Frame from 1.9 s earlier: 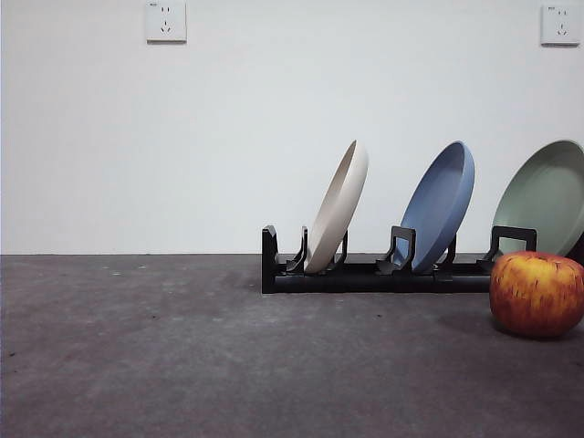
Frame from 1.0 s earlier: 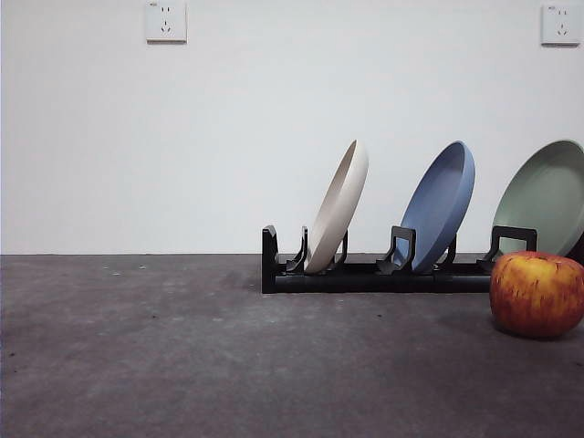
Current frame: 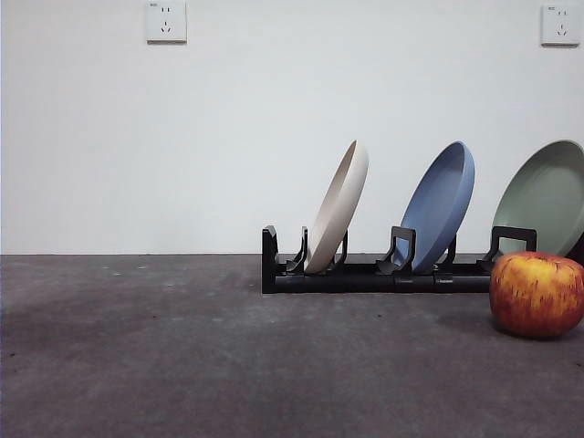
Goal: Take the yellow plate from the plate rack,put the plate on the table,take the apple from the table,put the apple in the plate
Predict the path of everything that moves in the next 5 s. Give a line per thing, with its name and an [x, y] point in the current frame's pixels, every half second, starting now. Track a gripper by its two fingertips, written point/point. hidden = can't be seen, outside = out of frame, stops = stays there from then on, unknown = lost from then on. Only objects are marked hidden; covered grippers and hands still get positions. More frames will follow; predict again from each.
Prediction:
black gripper: outside outside outside outside outside outside outside outside [276, 65]/[323, 3] [297, 110]/[346, 62] [329, 160]/[376, 128]

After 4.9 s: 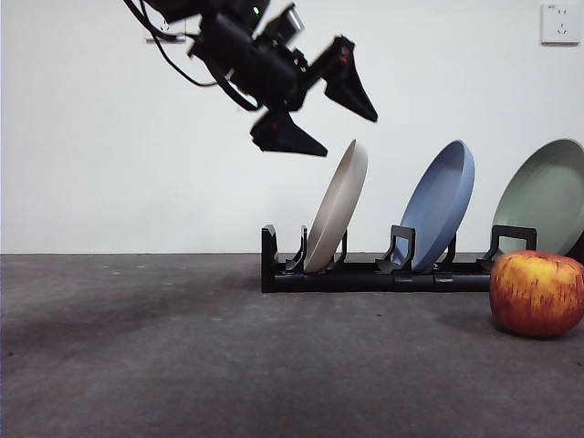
cream plate: [337, 207] [337, 207] [336, 207] [329, 105] [284, 73] [256, 117] [256, 257] [254, 306] [257, 325] stops
black gripper: [327, 153]/[376, 120] [339, 184]/[377, 161] [356, 170]/[364, 168] [343, 50]/[348, 48] [293, 19]/[298, 18] [257, 81]/[260, 84] [244, 260]/[244, 268] [232, 329]/[231, 340] [236, 354]/[232, 381] [272, 304]/[273, 343] [303, 109]/[341, 107]

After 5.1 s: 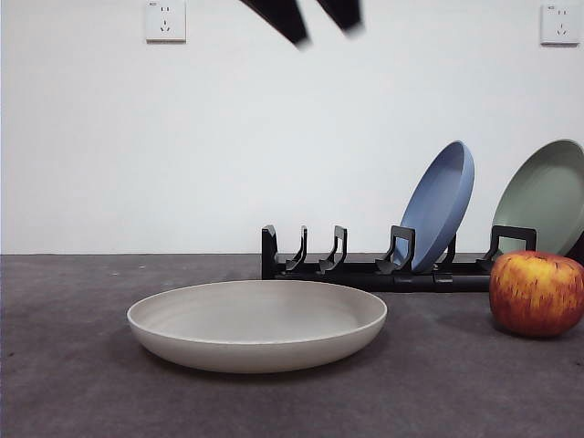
red and yellow apple: [537, 294] [537, 294] [537, 294] [537, 294] [537, 294] [537, 294] [537, 294] [537, 294] [534, 292] [383, 191] [316, 248]
black gripper: [303, 43]/[353, 30] outside outside outside outside [505, 177]/[582, 178] [494, 232]/[581, 234] [499, 280]/[578, 277] [499, 282]/[575, 278] [352, 177]/[423, 188] [283, 238]/[358, 242]

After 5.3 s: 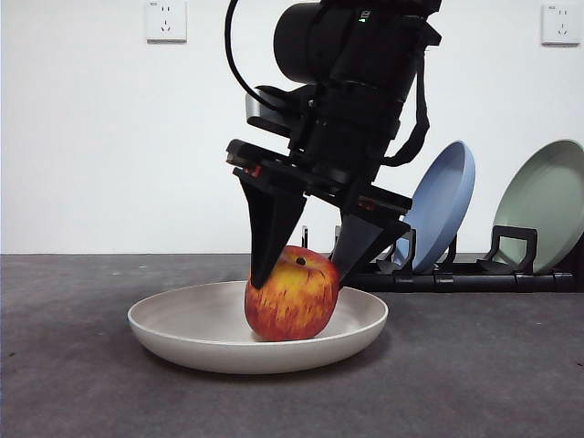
black gripper: [256, 287]/[334, 286] [256, 287]/[333, 286] [252, 213]/[336, 226] [248, 133]/[338, 163] [287, 0]/[372, 5] outside outside outside outside outside outside

